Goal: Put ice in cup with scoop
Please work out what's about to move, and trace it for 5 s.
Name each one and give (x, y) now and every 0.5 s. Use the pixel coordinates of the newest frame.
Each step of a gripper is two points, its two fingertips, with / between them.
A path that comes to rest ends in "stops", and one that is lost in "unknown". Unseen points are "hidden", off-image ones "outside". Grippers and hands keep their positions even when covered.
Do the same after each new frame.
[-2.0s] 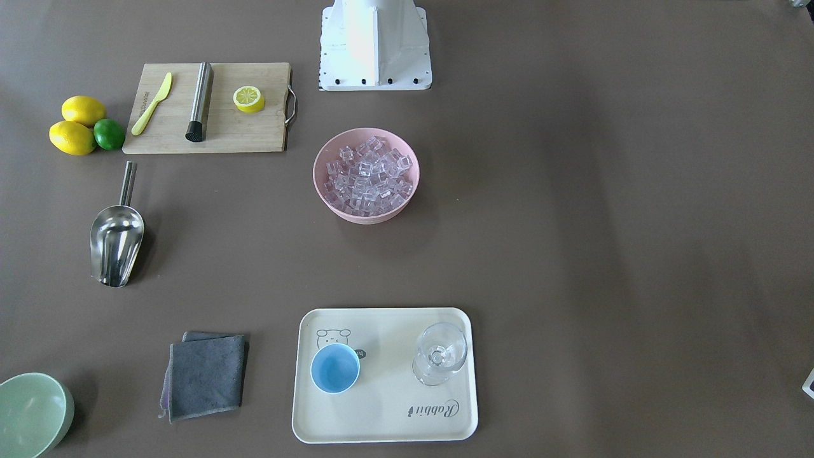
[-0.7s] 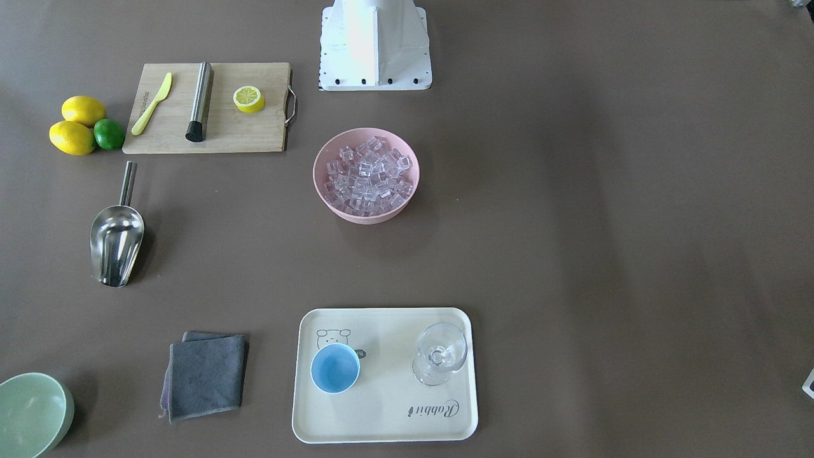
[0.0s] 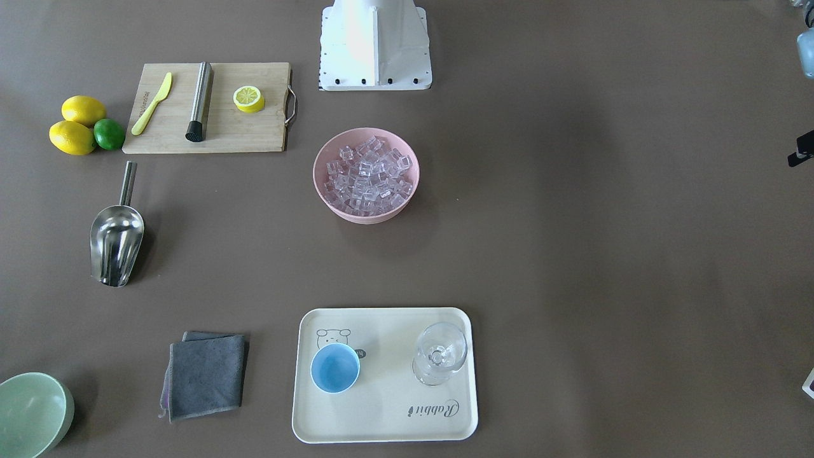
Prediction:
metal scoop: (118, 233) (118, 233) (118, 233) (118, 233) (118, 233) (120, 231) (132, 222) (143, 213) (160, 192) (182, 159) (203, 126)
robot's left gripper: (813, 172)/(768, 163) (733, 200)/(692, 177) (639, 211)/(608, 178) (553, 205)/(528, 168) (491, 194)/(473, 154) (437, 191)/(423, 155) (427, 199)/(418, 163) (433, 219)/(429, 183) (428, 223)/(425, 186) stops
robot's right gripper: (5, 182)/outside (80, 171)/(34, 172) (121, 179)/(75, 180) (140, 193)/(95, 192) (149, 195)/(105, 195) (147, 197)/(119, 197) (137, 184)/(127, 184) (134, 171)/(123, 174) (156, 173)/(145, 179) (159, 166)/(151, 174) (161, 118)/(156, 128)

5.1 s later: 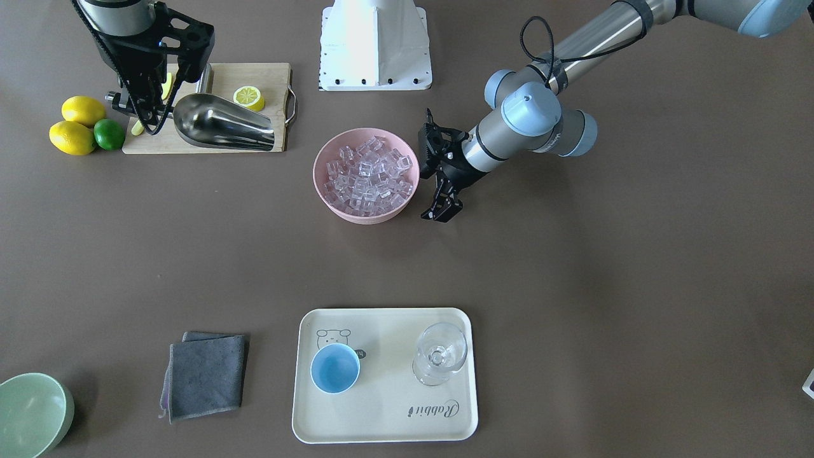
metal scoop: (207, 120) (233, 131) (258, 143) (274, 153) (287, 161) (308, 163) (307, 154) (303, 145) (296, 150) (292, 154) (291, 158)
robot's right gripper: (158, 114)/(154, 124) (172, 134)/(171, 144) (222, 143)/(222, 154) (233, 150)/(233, 161) (247, 153)/(246, 164) (262, 154)/(262, 164) (268, 153)/(267, 164) (252, 136)/(252, 147) (243, 135)/(243, 146) (246, 142)/(246, 153) (247, 146)/(246, 157)

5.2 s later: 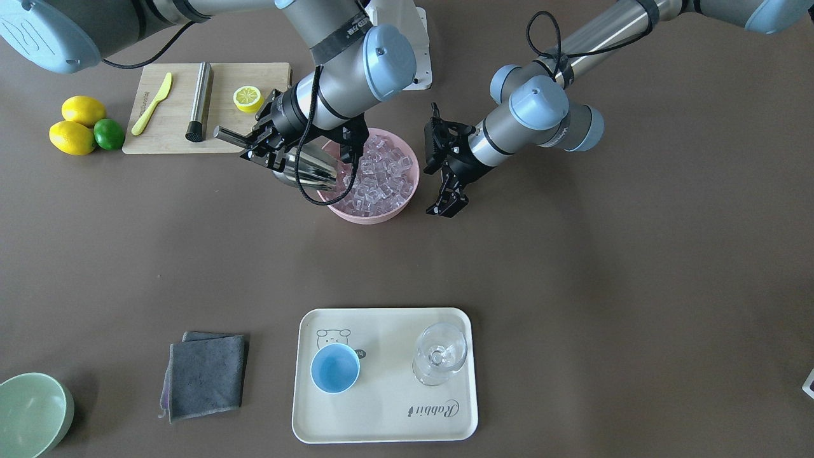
metal scoop: (290, 160) (298, 160) (306, 160) (311, 161) (307, 162) (304, 164) (309, 168) (319, 173) (324, 174) (327, 173) (330, 172)
clear ice cube: (370, 192) (371, 192) (372, 192) (372, 192) (369, 193) (366, 194) (369, 196) (375, 197) (378, 198) (380, 198) (391, 216)
robot's right gripper: (253, 148)/(252, 159) (262, 148)/(260, 158) (268, 145)/(267, 155) (276, 154)/(275, 164) (265, 155)/(263, 164) (261, 156)/(259, 164) (273, 160)/(269, 169) (286, 164)/(281, 171) (288, 163)/(283, 171) stops

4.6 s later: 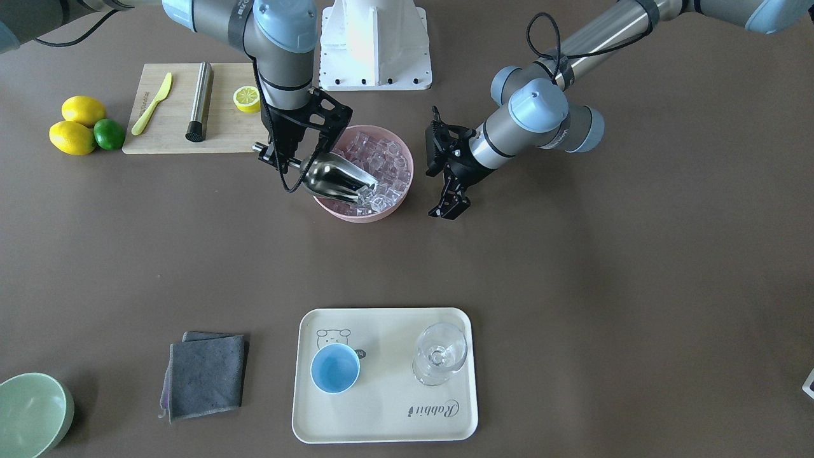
metal scoop: (327, 173) (331, 171) (334, 170) (323, 171) (302, 173) (281, 182) (260, 216) (251, 252) (268, 291) (283, 321) (285, 311)
clear ice cube: (380, 198) (392, 218) (405, 237) (414, 254) (422, 267) (429, 279) stops
clear ice cube: (366, 192) (369, 190) (373, 188) (351, 186) (312, 185) (277, 188) (258, 215) (244, 234) hidden hidden hidden
robot's left gripper: (434, 218)/(430, 181) (434, 218)/(430, 181) (434, 218)/(430, 181) (434, 218)/(430, 182) (434, 218)/(430, 181) (439, 217)/(434, 181) (446, 218)/(440, 181) (464, 212)/(456, 175) (477, 217)/(467, 180) stops
robot's right gripper: (289, 165)/(284, 172) (294, 166)/(288, 174) (299, 164)/(294, 171) (292, 149)/(286, 156) (277, 157)/(269, 164) (256, 173)/(247, 180) (231, 202)/(220, 209) (233, 231)/(221, 238) (246, 252)/(234, 259) (251, 246)/(239, 253) (248, 222)/(235, 229)

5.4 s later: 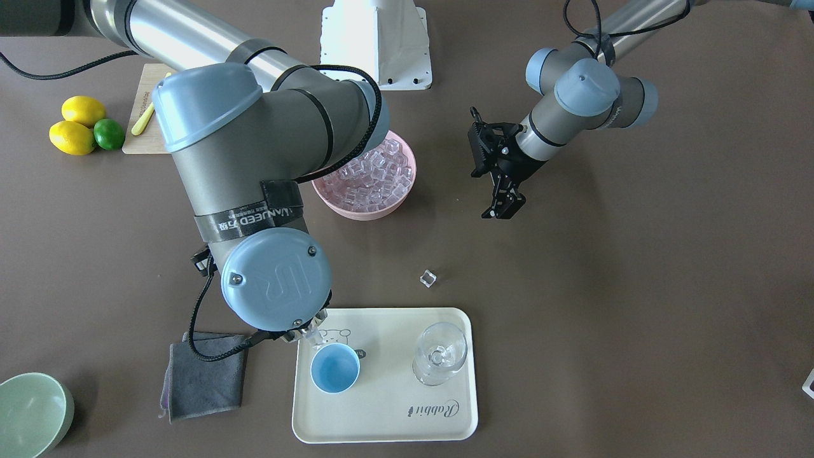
metal scoop: (287, 303) (271, 304) (255, 305) (219, 295) (136, 272) (106, 263) (100, 260) stops
clear ice cube: (315, 337) (325, 353) (334, 368) stops
robot's left gripper: (486, 218)/(475, 181) (491, 221)/(479, 184) (498, 225)/(485, 188) (564, 229)/(541, 192) (667, 225)/(629, 192) (766, 204)/(718, 181) outside/(811, 155) outside stops
robot's right gripper: (248, 225)/(236, 232) (251, 228)/(239, 235) (227, 231)/(213, 239) (146, 219)/(131, 225) (81, 198)/(65, 200) (74, 201)/(61, 200) (107, 217)/(96, 217) (119, 219)/(108, 218) (126, 222)/(88, 223) (75, 216)/(19, 215) outside

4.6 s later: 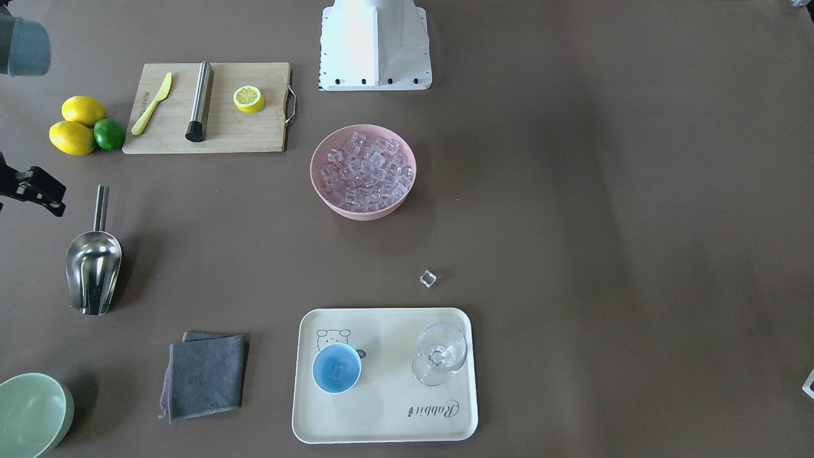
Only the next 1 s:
robot's right gripper: (62, 213)/(4, 212) outside outside

